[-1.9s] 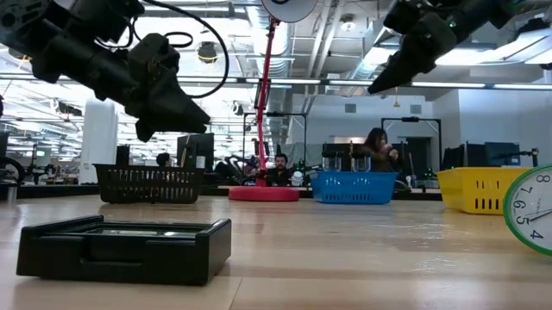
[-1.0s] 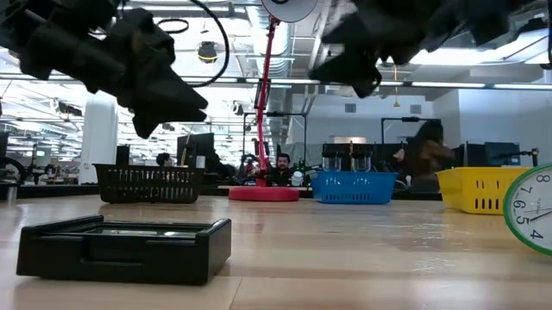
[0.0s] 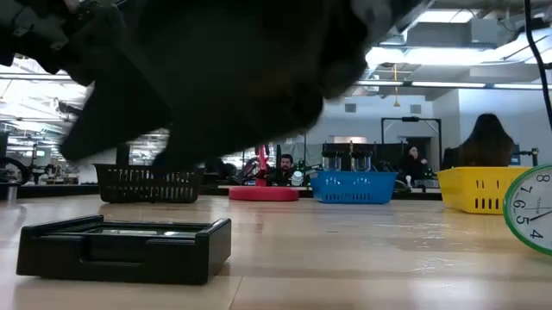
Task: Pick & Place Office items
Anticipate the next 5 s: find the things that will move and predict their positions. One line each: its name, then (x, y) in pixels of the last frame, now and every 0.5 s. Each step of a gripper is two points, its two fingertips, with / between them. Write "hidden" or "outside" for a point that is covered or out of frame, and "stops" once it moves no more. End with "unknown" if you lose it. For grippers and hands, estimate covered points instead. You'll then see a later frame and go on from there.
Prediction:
black stamp pad case: (125, 250) (125, 249) (128, 248) (158, 249) (188, 250) (316, 95) (440, 59) (486, 131) hidden hidden hidden
robot's right gripper: (79, 152)/(154, 169) (130, 211)/(189, 210) (139, 287)/(194, 258) outside/(204, 289) outside/(211, 292) (344, 95)/(331, 106) (451, 60)/(445, 58) (495, 135)/(495, 128) (508, 183)/(518, 179) (530, 199)/(542, 186) (500, 167)/(510, 159)

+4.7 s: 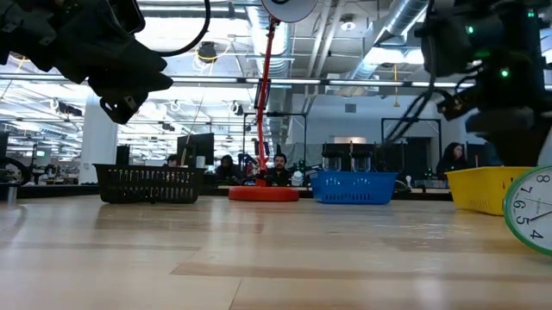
robot's left gripper: (169, 79)/(162, 64) (169, 79)/(163, 64) (169, 79)/(163, 64) (161, 52)/(153, 34) (179, 54)/(173, 38) outside outside outside outside outside outside
robot's right gripper: (517, 182)/(528, 171) (495, 155)/(504, 151) (501, 94)/(495, 118) (433, 21)/(414, 47) (429, 127)/(407, 132) (383, 35)/(359, 59) (372, 5)/(350, 26) (354, 30)/(340, 43) (342, 47)/(333, 57) (334, 56)/(329, 62) (327, 46)/(324, 51)

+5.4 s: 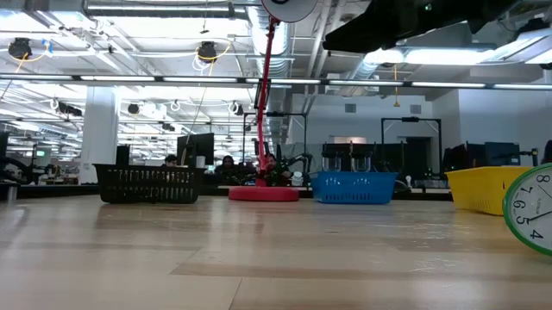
hourglass with yellow sand: hidden hidden hidden hidden hidden hidden hidden hidden hidden (212, 99) (240, 100)
robot's left gripper: outside outside outside outside outside outside outside outside outside (133, 103)/(108, 89) (261, 80)/(256, 74)
robot's right gripper: (325, 40)/(323, 46) (325, 40)/(323, 46) (325, 39)/(323, 47) (326, 40)/(323, 47) (326, 40)/(323, 47) (325, 39)/(323, 47) (324, 40)/(324, 51) (324, 40)/(324, 51) (324, 40)/(324, 51) (329, 30)/(325, 44) (326, 71)/(319, 84)

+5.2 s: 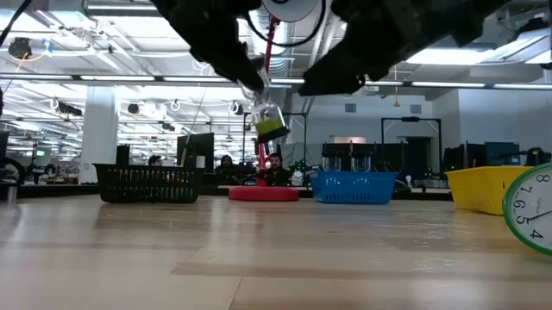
hourglass with yellow sand: (261, 101) (247, 118) (252, 113) (258, 108) (259, 110) (259, 112) (275, 139) (300, 152) (327, 141) (354, 125) (352, 138)
robot's left gripper: (265, 90)/(262, 84) (260, 106)/(257, 102) (269, 97)/(270, 89) (270, 96)/(276, 84) (269, 97)/(275, 85) (270, 97)/(277, 83) (269, 97)/(277, 86) (256, 43)/(263, 30) (251, 25)/(255, 14) stops
robot's right gripper: (303, 81)/(299, 93) (250, 122)/(259, 127) (240, 110)/(251, 116) (241, 109)/(250, 116) (244, 113)/(253, 119) (245, 114)/(253, 121) (255, 126)/(264, 132) (292, 160)/(299, 161) (339, 102)/(345, 102) (359, 122)/(367, 122) (331, 151)/(338, 152)

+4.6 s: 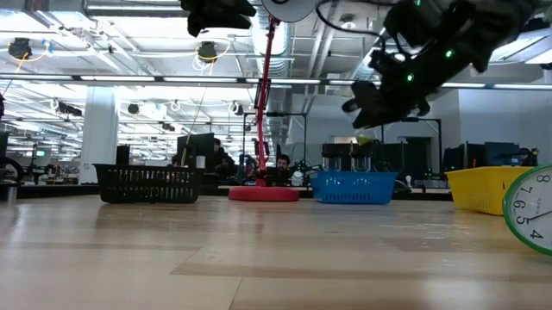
hourglass with yellow sand: (360, 122) (351, 141) (342, 161) (334, 168) (335, 169) stops
green wristwatch: (542, 209) (542, 209) (542, 209) (542, 209) (542, 209) (542, 209) (542, 209) (542, 209) (542, 209) (542, 209) (523, 208)
robot's left gripper: (252, 25)/(256, 15) (252, 25)/(256, 15) (251, 25)/(256, 15) (251, 25)/(255, 16) (251, 26)/(255, 16) (251, 26)/(255, 16) (252, 22)/(255, 11) (240, 33)/(242, 21) (219, 74)/(218, 64) stops
robot's right gripper: (354, 126)/(362, 126) (329, 155)/(336, 155) (332, 167)/(340, 166) (328, 167)/(342, 166) (337, 156)/(347, 154) (335, 100)/(340, 101) (365, 62)/(365, 62) (361, 37)/(360, 37) (386, 33)/(372, 51) outside/(497, 183) (517, 242)/(490, 236)

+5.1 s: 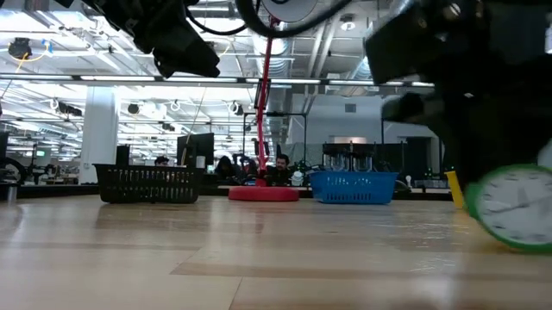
green wristwatch: (518, 208) (370, 75) (333, 72) (300, 65) (285, 48) (280, 45) (278, 35) (277, 21) (277, 18) (274, 32) (270, 48)
robot's left gripper: (220, 72)/(218, 62) (220, 71)/(219, 61) (224, 66)/(223, 55) (252, 63)/(251, 52) (269, 65)/(269, 54) (269, 66)/(269, 55) (277, 45)/(278, 32) (279, 31)/(279, 24) (279, 28)/(279, 27) (278, 39)/(278, 38) (258, 62)/(259, 61)
robot's right gripper: (483, 222)/(477, 220) (360, 69)/(360, 69) (340, 89)/(340, 89) (295, 56)/(295, 56) (277, 40)/(277, 41) (279, 50)/(279, 50) (277, 31)/(277, 31) (277, 11)/(277, 11) (277, 10)/(277, 11) (278, 29)/(279, 37) (284, 61)/(285, 69)

